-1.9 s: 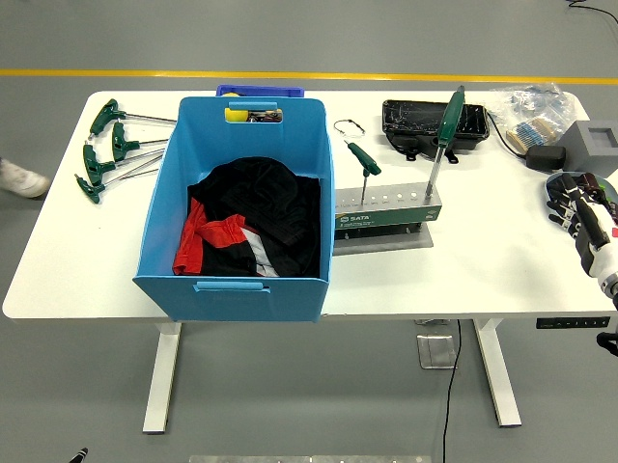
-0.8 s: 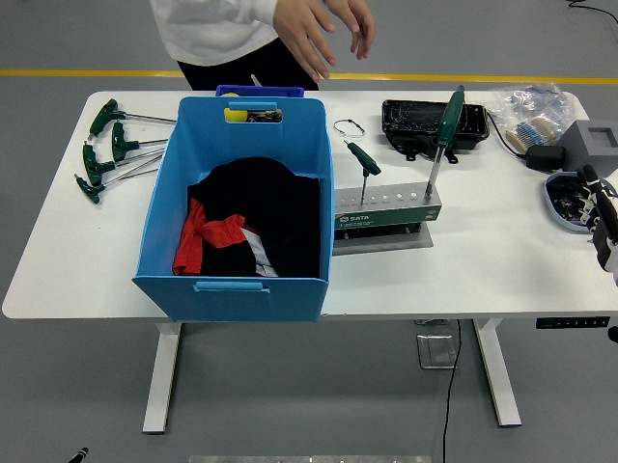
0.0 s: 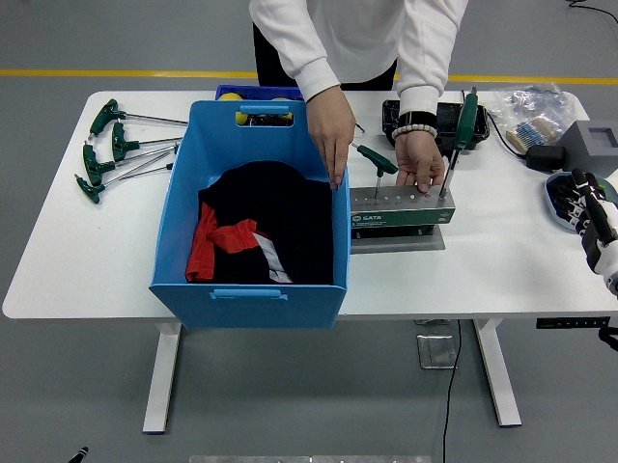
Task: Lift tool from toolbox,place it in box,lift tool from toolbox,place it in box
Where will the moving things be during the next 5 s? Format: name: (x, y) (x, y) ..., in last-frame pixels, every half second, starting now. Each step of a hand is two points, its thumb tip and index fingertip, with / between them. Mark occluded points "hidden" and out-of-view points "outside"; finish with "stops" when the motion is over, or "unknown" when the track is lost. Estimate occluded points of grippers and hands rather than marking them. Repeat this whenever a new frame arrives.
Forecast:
large green T-handle hex key: (456, 151) (486, 162) (487, 162) (495, 165) stops
small green T-handle hex key: (378, 176) (402, 181) stops
blue plastic bin: (256, 217) (279, 228) stops
metal SATA tool rack: (392, 219) (413, 226) stops
right robot hand: (576, 171)/(561, 179) (575, 174)/(557, 181) (572, 176)/(554, 185) (575, 176)/(556, 184) (607, 161)/(596, 176) (610, 120)/(616, 112) (541, 157)/(540, 105) (495, 175)/(493, 106) (484, 169)/(499, 115) (473, 170)/(502, 121) (471, 166)/(504, 123)
human hand on the left: (348, 154)/(339, 183) (362, 159)/(354, 189) (363, 154)/(355, 190) (362, 151)/(353, 184) (349, 43)/(347, 67) (243, 41)/(242, 46) (255, 34)/(254, 38) (263, 30)/(261, 34) stops
human hand on the right: (423, 191)/(431, 196) (446, 200)/(455, 204) (463, 200)/(479, 215) stops

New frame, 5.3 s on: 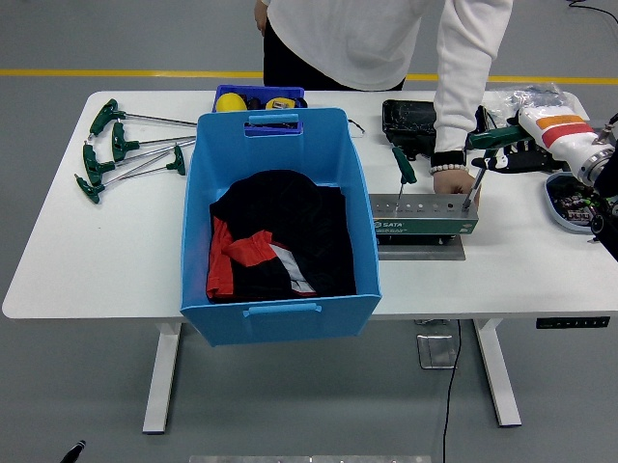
large green T-handle hex key: (495, 165) (495, 165) (495, 160) (498, 150) (506, 129) (511, 92) (475, 41) (362, 41) (302, 135) (264, 204) (227, 258)
right robot hand: (472, 162)/(508, 123) (471, 152)/(512, 120) (470, 148)/(514, 117) (474, 138)/(520, 106) (485, 118)/(534, 84) (494, 84)/(544, 50) (463, 35)/(508, 14) (355, 44)/(388, 10) (298, 141)/(310, 92) (291, 177)/(287, 123) (297, 184)/(279, 122)
left robot hand: (82, 443)/(69, 461) (82, 441)/(67, 461) (83, 441)/(68, 461) (83, 444)/(68, 461) (80, 450)/(70, 461) (76, 453)/(69, 461) (73, 455)/(67, 461) (72, 455)/(66, 461) (71, 452)/(63, 461) stops
human hand on the right: (460, 201)/(475, 212) (460, 201)/(475, 212) (459, 200)/(476, 213) (455, 199)/(477, 214) (452, 198)/(478, 215) (440, 191)/(462, 207) (405, 186)/(418, 196) (373, 195)/(389, 203) stops

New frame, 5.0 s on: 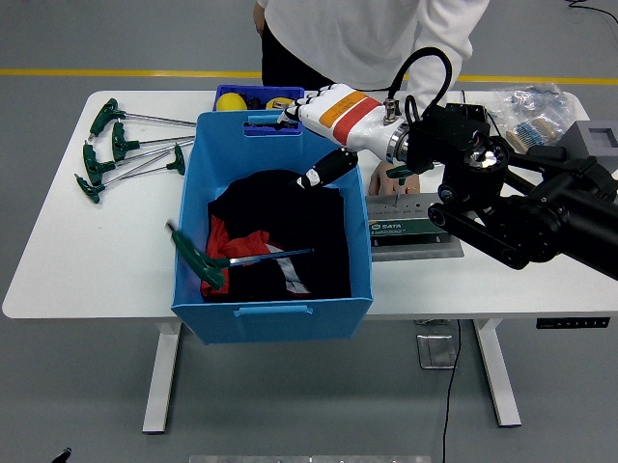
large green T-handle hex key: (227, 258) (253, 292) (253, 292) (253, 292) (253, 292) (254, 293) (261, 297) (268, 306) (264, 293) (258, 279) (255, 280)
right robot hand: (297, 184)/(279, 122) (335, 181)/(325, 123) (387, 201)/(384, 151) (383, 199)/(391, 159) (354, 206)/(363, 171) (363, 214)/(378, 184) (371, 215)/(390, 187) (383, 221)/(395, 191) (384, 219)/(396, 190) (387, 218)/(399, 191) (387, 217)/(401, 190)
human hand on the left: (261, 33)/(262, 39) (261, 33)/(262, 39) (261, 33)/(262, 39) (261, 33)/(262, 39) (261, 33)/(262, 39) (261, 33)/(262, 39) (251, 46)/(247, 53) (212, 107)/(189, 116) (234, 124)/(212, 123) (256, 111)/(233, 107) (252, 112)/(228, 108)

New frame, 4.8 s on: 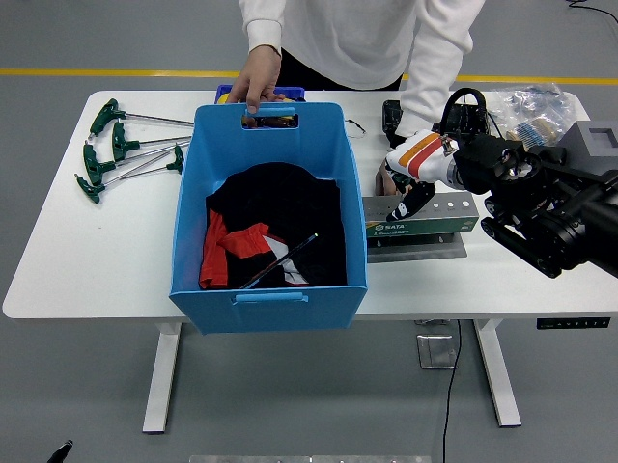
small green T-handle hex key: (408, 187) (408, 186) (404, 180) (402, 159) (373, 90) (291, 152) (297, 223) (301, 252) stops
right robot hand: (388, 218)/(402, 192) (385, 216)/(401, 187) (381, 203)/(396, 175) (376, 172)/(391, 148) (341, 101)/(359, 72) (259, 163)/(274, 133) (266, 183)/(265, 150) (287, 185)/(269, 133) (340, 164)/(323, 102) (401, 133)/(406, 76) (474, 95)/(483, 71)
left robot hand: (71, 442)/(54, 461) (70, 442)/(54, 461) (66, 448)/(54, 461) (62, 450)/(51, 461) (59, 450)/(49, 461) (64, 441)/(47, 461) (64, 437)/(33, 461) (63, 439)/(37, 461) (61, 446)/(47, 461) (63, 449)/(52, 461) (68, 449)/(57, 461)
human hand on the left: (252, 112)/(229, 108) (251, 113)/(228, 108) (252, 111)/(228, 108) (253, 107)/(229, 108) (252, 104)/(228, 108) (170, 14)/(156, 16) (238, 20)/(241, 18) outside outside outside outside
human hand on the right: (378, 197)/(391, 204) (379, 197)/(391, 204) (379, 197)/(391, 204) (379, 195)/(389, 202) (378, 191)/(386, 199) (363, 76)/(376, 80) outside outside outside outside outside

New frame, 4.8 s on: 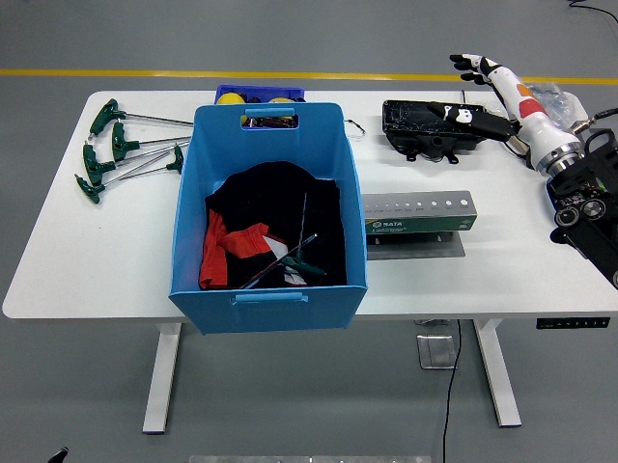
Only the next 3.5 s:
right robot hand: (429, 106)/(451, 58) (543, 79)/(530, 90) (615, 164)/(598, 169) (582, 207)/(554, 225) (540, 203)/(533, 211) (506, 204)/(518, 201) (483, 225)/(507, 203) (470, 233)/(493, 208)
left robot hand: (66, 449)/(55, 461) (71, 449)/(60, 461) (75, 450)/(66, 461) (77, 449)/(67, 461) (79, 449)/(67, 461) (80, 448)/(68, 461) (82, 447)/(69, 461) (84, 444)/(70, 461)

